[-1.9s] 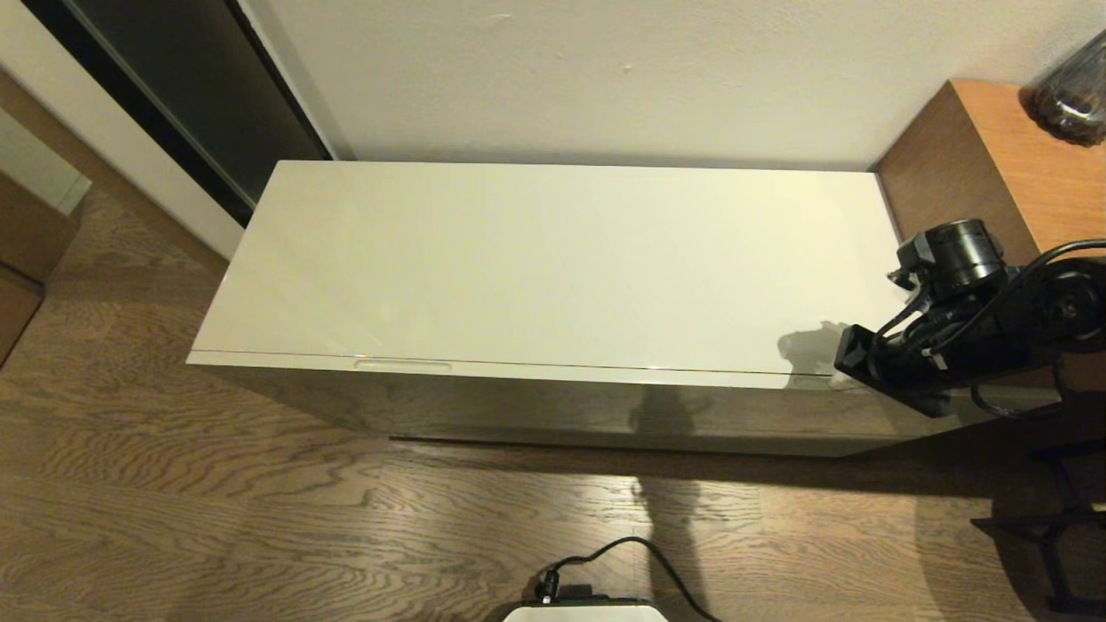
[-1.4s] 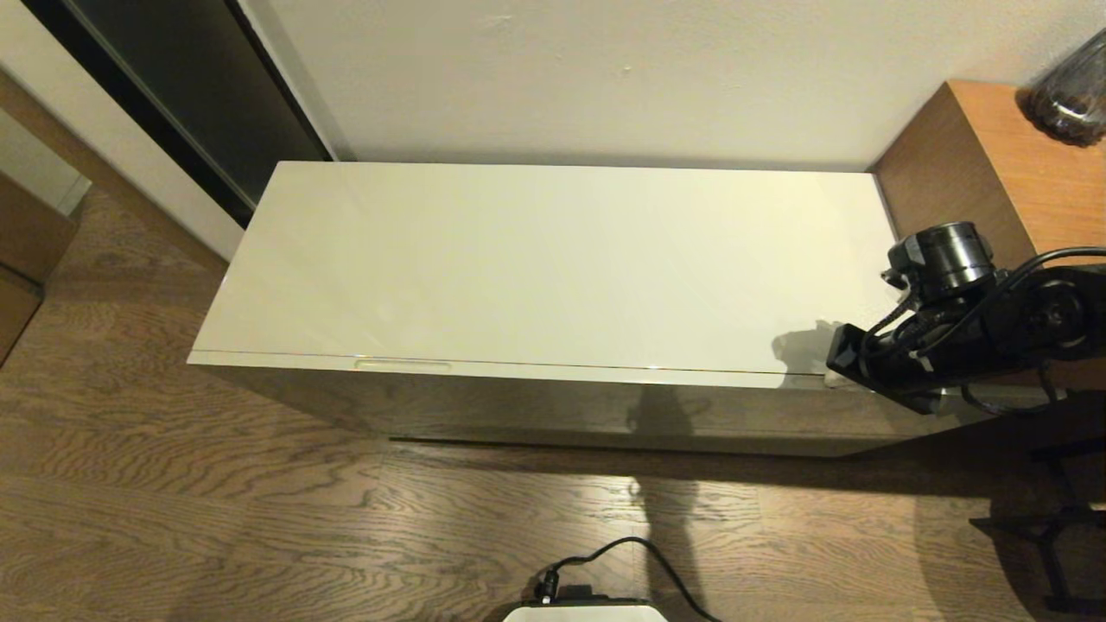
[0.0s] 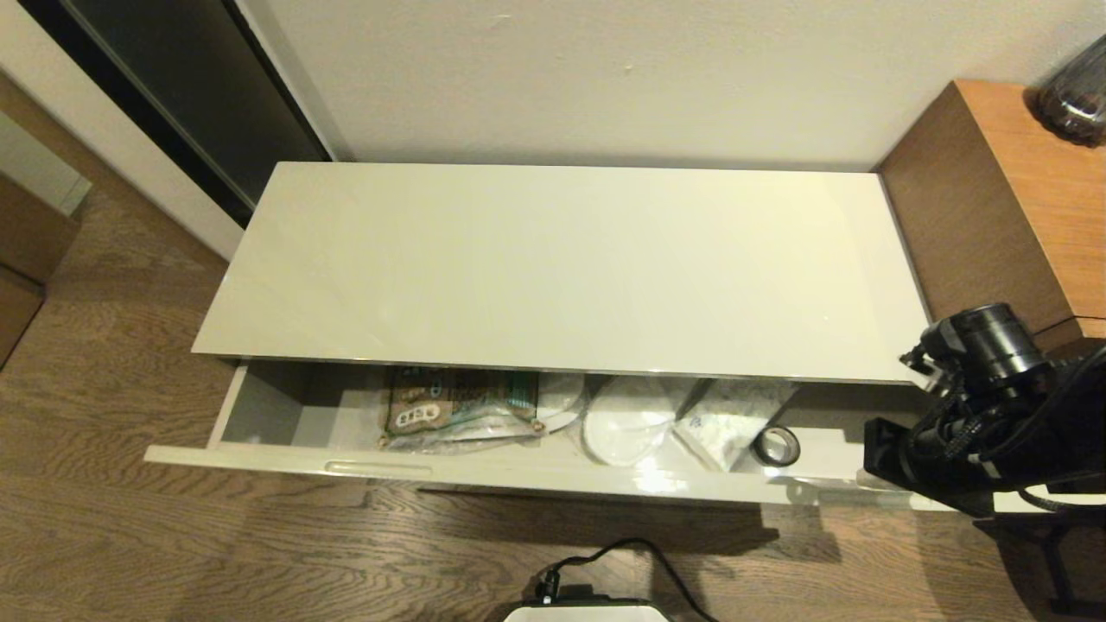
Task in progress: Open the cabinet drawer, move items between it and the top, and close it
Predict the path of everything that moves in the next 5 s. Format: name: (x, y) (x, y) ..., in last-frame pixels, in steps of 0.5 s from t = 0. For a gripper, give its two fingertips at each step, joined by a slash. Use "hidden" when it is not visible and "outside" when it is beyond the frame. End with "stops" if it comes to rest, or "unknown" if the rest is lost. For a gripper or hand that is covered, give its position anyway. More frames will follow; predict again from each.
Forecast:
white cabinet drawer: (588, 397) (599, 470) (603, 494) stops
white slippers in plastic wrap: (648, 390) (655, 468) (657, 494) stops
robot's right gripper: (852, 476)/(855, 477) (916, 486)/(919, 487) (1049, 505)/(1052, 506) outside (930, 386)/(933, 386) (831, 501)/(833, 499) (806, 514)/(808, 512) (772, 533)/(774, 532) (755, 463)/(756, 460) (739, 433)/(740, 431) (732, 417)/(732, 415)

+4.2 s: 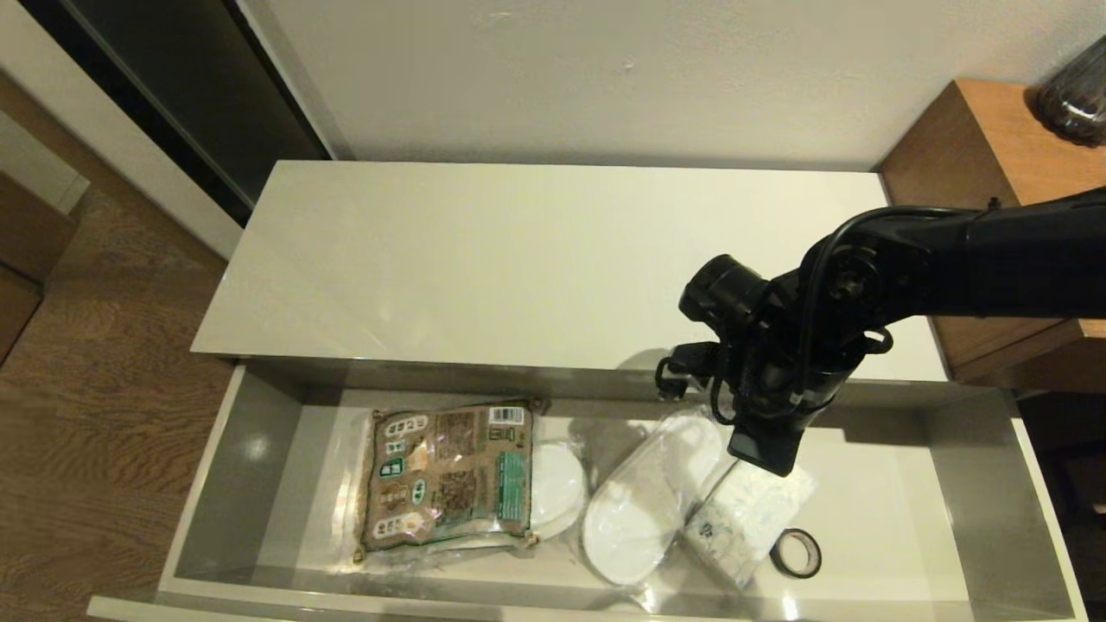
robot's right gripper: (747, 444)/(748, 442) (727, 421)/(728, 419) (735, 417)/(736, 414) (709, 434)/(709, 432) (691, 443)/(691, 440) (691, 476)/(690, 474) (706, 496)/(705, 494) (661, 540)/(660, 537) (618, 533)/(618, 530) (628, 511)/(628, 509) (643, 513)/(638, 499)

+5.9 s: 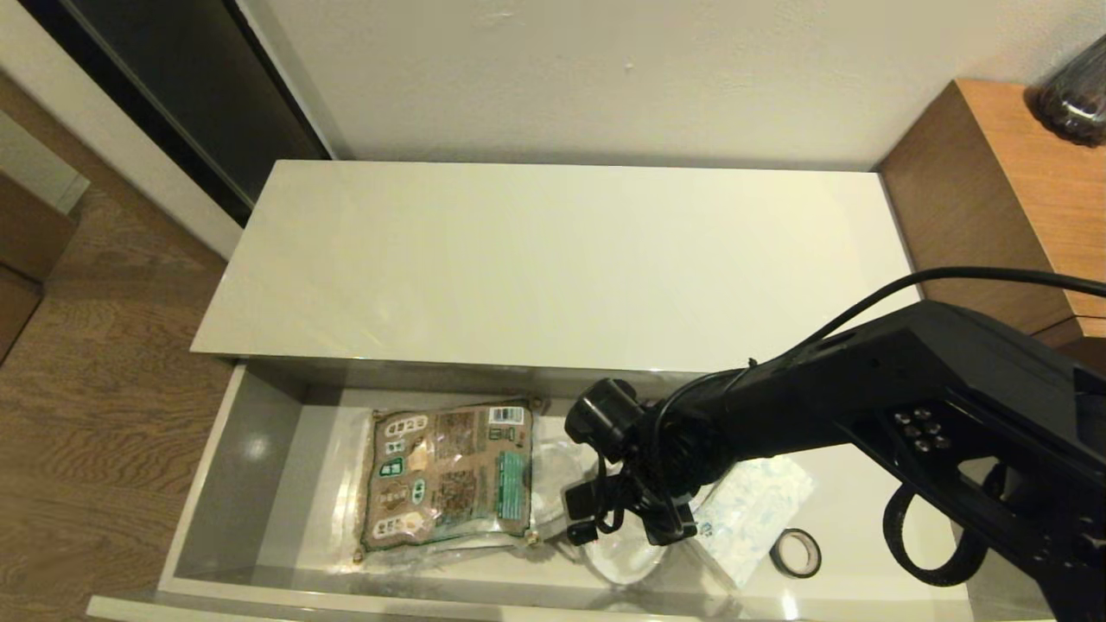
robot's right gripper: (658, 533)/(635, 464) (660, 531)/(628, 454) (631, 550)/(609, 473) (661, 520)/(629, 452) (656, 510)/(627, 442) (665, 500)/(630, 434) (671, 486)/(633, 419) (689, 495)/(634, 439) (691, 537)/(635, 478) (677, 530)/(617, 478) (629, 575)/(585, 512)

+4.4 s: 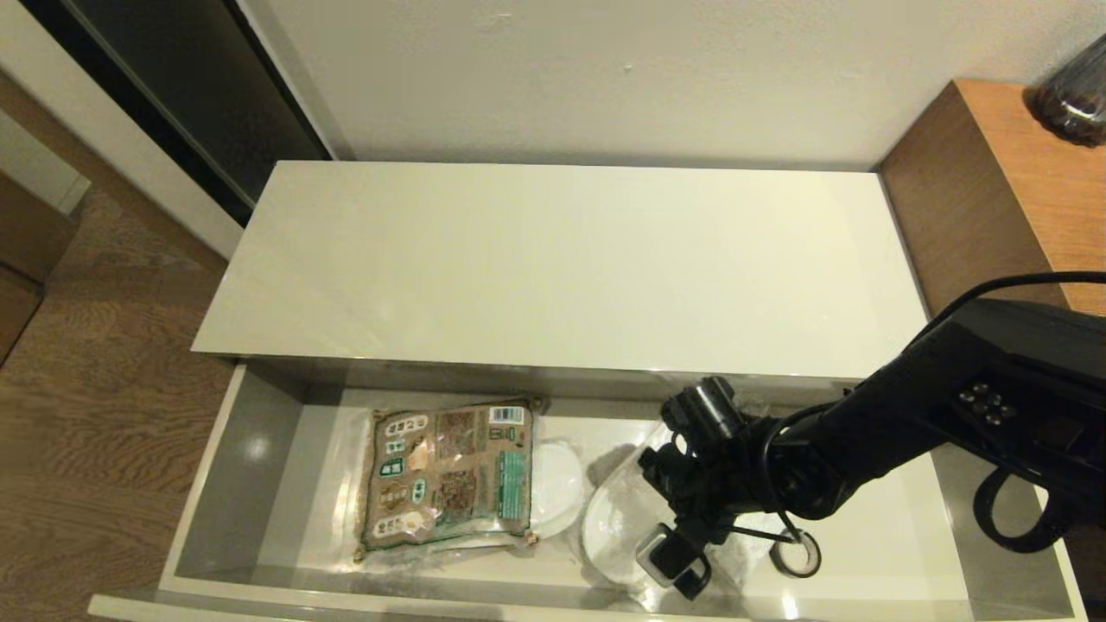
robot's right gripper: (680, 531)/(621, 477) (637, 571)/(588, 509) (625, 590)/(582, 523) outside/(615, 551) outside/(640, 558) (680, 614)/(636, 533) (650, 542)/(620, 469) (674, 510)/(636, 448) (674, 530)/(631, 468) (679, 543)/(630, 480) (648, 561)/(612, 491)

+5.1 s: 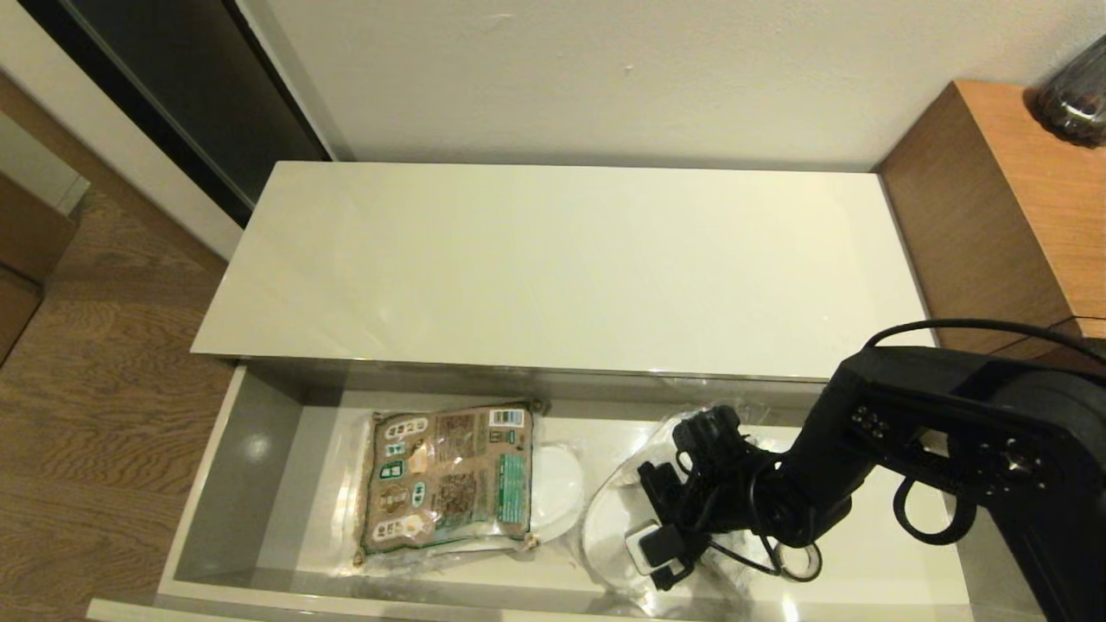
white slippers in plastic wrap: (657, 498) (657, 498) (657, 498) (658, 496) (668, 488) (678, 481) (693, 472) (710, 467) (750, 478) (789, 456) (834, 331)
robot's right gripper: (646, 560)/(610, 491) (651, 566)/(618, 494) (650, 574)/(621, 499) (650, 560)/(629, 502) (639, 520)/(639, 518) (646, 496)/(646, 494) (655, 486)/(654, 484) (670, 483)/(669, 481) (689, 495)/(688, 493) (737, 490)/(737, 487) (759, 340)/(759, 337)

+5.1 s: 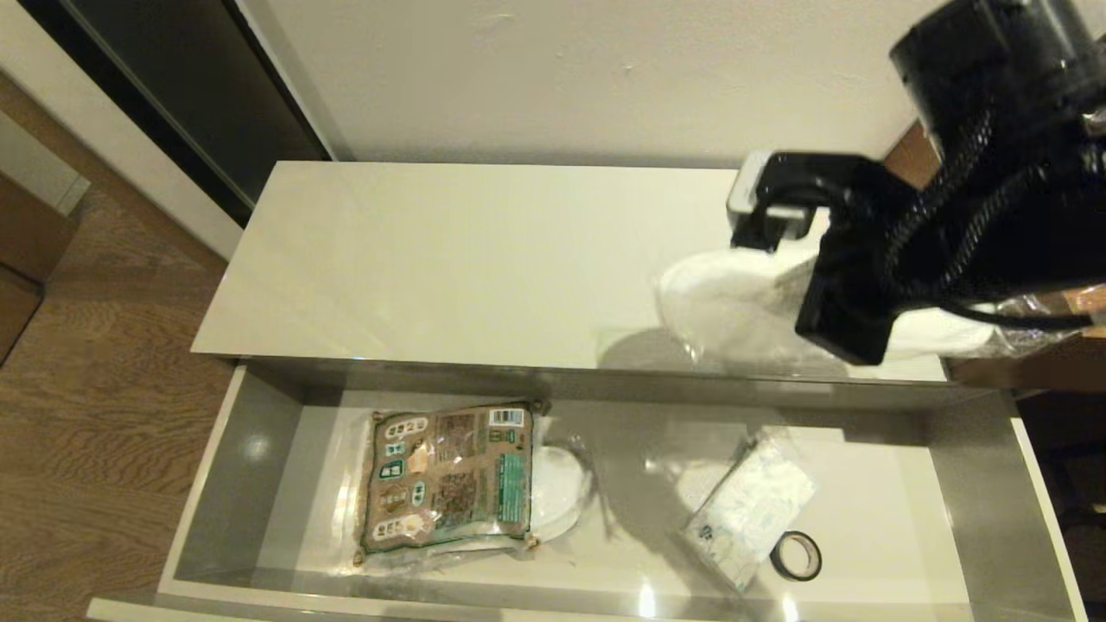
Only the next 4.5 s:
white slippers in plastic wrap: (840, 311) (804, 288) (789, 304) (778, 300) stops
robot's right gripper: (755, 304)/(756, 301) (729, 254)/(731, 252) (727, 266)/(729, 264) (717, 273)/(754, 246) (715, 269)/(776, 221) (736, 292)/(818, 228) (879, 310)/(941, 271) (985, 370)/(989, 369) (954, 459)/(958, 460) (986, 460)/(990, 461)

